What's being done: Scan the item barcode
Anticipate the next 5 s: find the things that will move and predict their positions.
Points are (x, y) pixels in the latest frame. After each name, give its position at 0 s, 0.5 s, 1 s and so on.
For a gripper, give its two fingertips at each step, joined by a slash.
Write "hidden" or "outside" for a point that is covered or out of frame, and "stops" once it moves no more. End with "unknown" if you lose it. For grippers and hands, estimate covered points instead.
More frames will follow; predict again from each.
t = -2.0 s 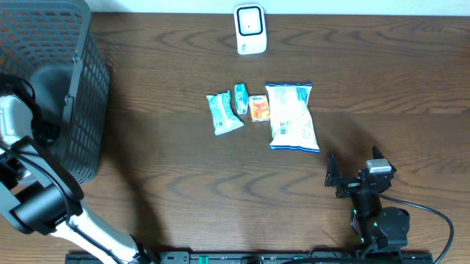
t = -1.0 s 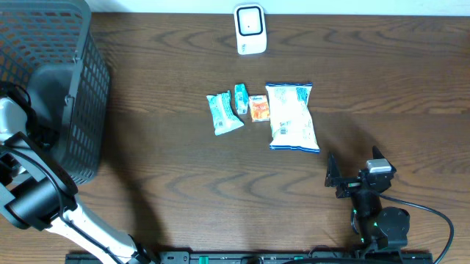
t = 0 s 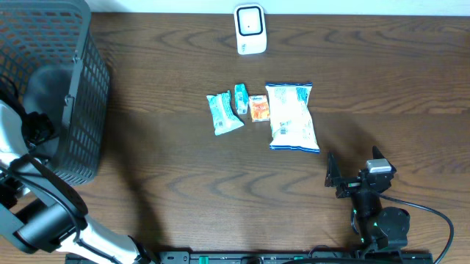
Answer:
robot's left gripper: (13, 153)/(48, 138) (12, 165)/(47, 157) (20, 174)/(49, 165) (25, 169)/(49, 163) (73, 138)/(95, 137) (50, 138)/(81, 133) (20, 127)/(55, 112) outside/(31, 120) (1, 163)/(29, 135) (9, 180)/(35, 152) (18, 183)/(42, 155)

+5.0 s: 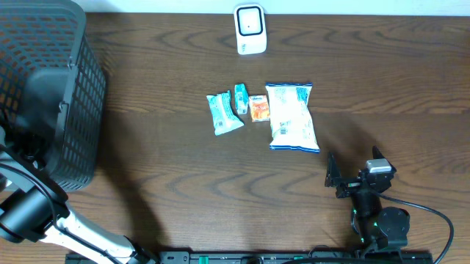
grey plastic basket: (45, 95) (45, 95) (45, 95) (45, 95) (45, 95) (45, 95) (46, 95) (62, 92) (68, 91) stops
dark green packet with white round logo: (32, 161) (32, 161) (33, 159) (34, 158) (34, 158) (35, 156) hidden (65, 43) (53, 19) (168, 40) hidden
robot's left gripper: (18, 183)/(42, 155) (23, 178)/(44, 153) (32, 169)/(54, 145) (29, 167)/(50, 143) (33, 163)/(47, 148) (27, 136)/(38, 119) (58, 77)/(69, 62) (74, 58)/(87, 45) (55, 27)/(67, 15) (167, 51)/(183, 46) (210, 92)/(230, 92)

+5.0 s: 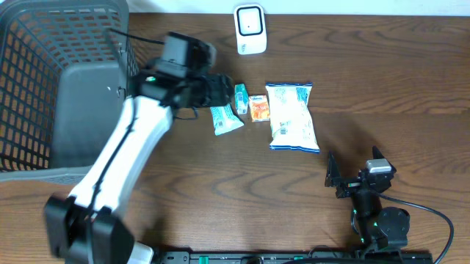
grey plastic basket: (68, 91) (68, 91) (68, 91) (67, 91) (66, 91) (63, 91) (56, 90) (52, 90) (48, 90) (46, 91) (44, 91)
dark green packet with white round logo: hidden (250, 121) (250, 136) stops
robot's left gripper: (210, 92)/(230, 92) (241, 119)/(260, 122) (237, 119)/(265, 124) (219, 105)/(247, 106) (177, 94)/(196, 92) (144, 94)/(156, 93) (122, 96)/(134, 93) (104, 92)/(117, 88) (106, 73)/(121, 69) (89, 77)/(105, 72) (87, 68)/(111, 60)

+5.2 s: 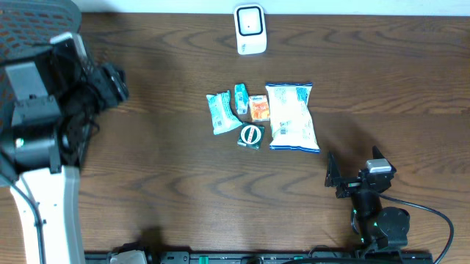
robot's left gripper: (91, 85)/(125, 75) (99, 135)/(140, 122) (95, 160)/(134, 143) stops
robot's right gripper: (330, 152)/(370, 147) (330, 152)/(370, 147) (330, 152)/(370, 147) (321, 155)/(354, 148) (311, 162)/(322, 160) (332, 179)/(332, 152) (354, 158)/(375, 134) (332, 95)/(372, 85) (320, 76)/(357, 72) (316, 74)/(352, 71) (300, 97)/(300, 97)

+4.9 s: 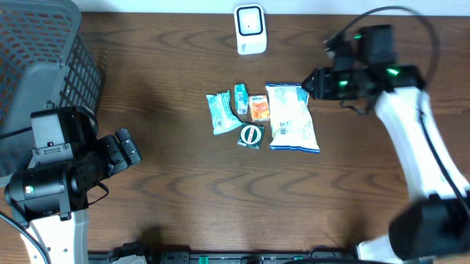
robot's right gripper: (303, 87)/(312, 87) (298, 130)/(298, 130) (301, 145)/(301, 145) (300, 81)/(301, 81) (300, 103)/(302, 103) (296, 104)/(303, 104) (298, 152)/(298, 152) (308, 109)/(321, 109) (290, 110)/(301, 111) (290, 112)/(306, 111) (278, 152)/(309, 149)

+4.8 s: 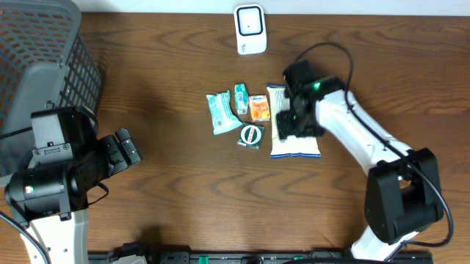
robot's right gripper: (280, 135)/(304, 133) (281, 155)/(315, 153) (298, 96)/(333, 100) (312, 92)/(347, 98) (300, 102)/(331, 104) (309, 105)/(334, 112) (303, 113)/(325, 120) (306, 113)/(329, 118) (299, 114)/(323, 118) (282, 120)/(297, 120) (292, 122)/(292, 122)

